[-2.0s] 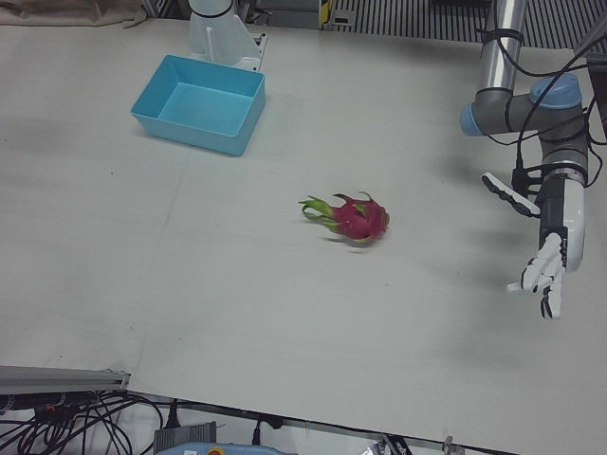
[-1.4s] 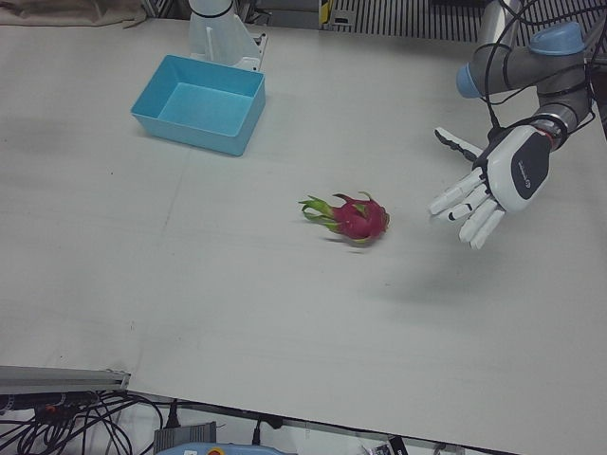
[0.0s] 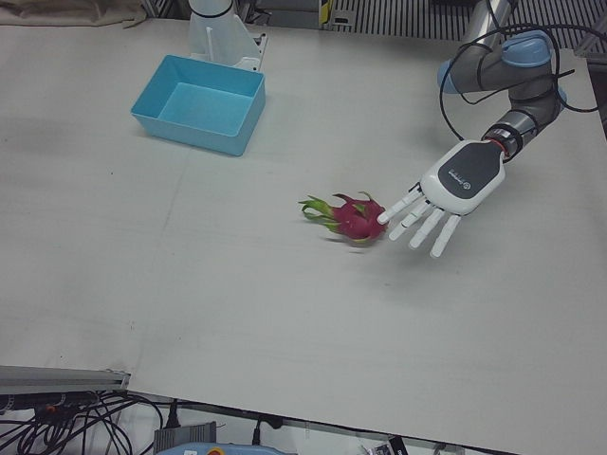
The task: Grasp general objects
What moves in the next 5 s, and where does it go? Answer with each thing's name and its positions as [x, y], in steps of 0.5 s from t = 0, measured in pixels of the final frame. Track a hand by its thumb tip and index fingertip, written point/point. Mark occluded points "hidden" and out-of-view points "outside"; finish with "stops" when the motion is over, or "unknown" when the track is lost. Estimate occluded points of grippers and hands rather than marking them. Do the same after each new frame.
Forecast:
dragon fruit: [353, 217] [353, 217] [353, 217] [352, 218] [350, 218] [349, 219] [348, 219] [348, 219] [336, 210] [322, 199] [310, 187]
robot hand: [423, 179]/[380, 221] [410, 188]/[364, 231] [397, 196]/[347, 242] [388, 196]/[340, 244] [381, 192]/[335, 243] [374, 189]/[330, 242] [373, 191]/[336, 242] [374, 196]/[346, 243] [364, 188]/[337, 234] [352, 179]/[325, 224] [341, 167]/[314, 212]

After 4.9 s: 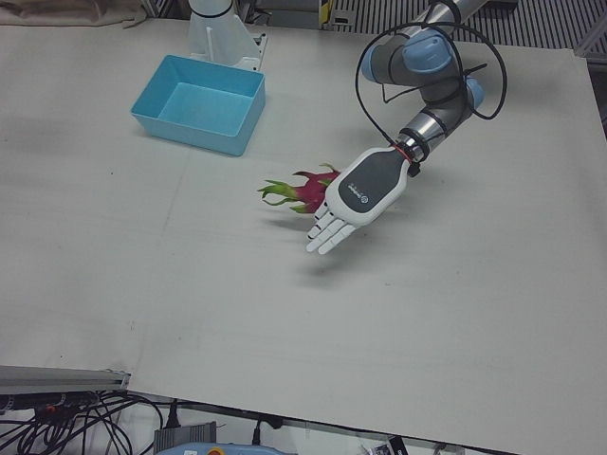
dragon fruit: [312, 191] [304, 172] [301, 154] [295, 131] [287, 105] [279, 80] [248, 56] [216, 35] [196, 39] [183, 41] [181, 50]
robot hand: [343, 172]/[316, 216] [333, 150]/[308, 199] [325, 129]/[303, 181] [320, 108]/[296, 159] [315, 86]/[287, 136] [310, 64]/[278, 112] [278, 45]/[244, 89] [246, 28]/[210, 68] [224, 29]/[192, 71] [211, 23]/[176, 72] [212, 14]/[165, 72]

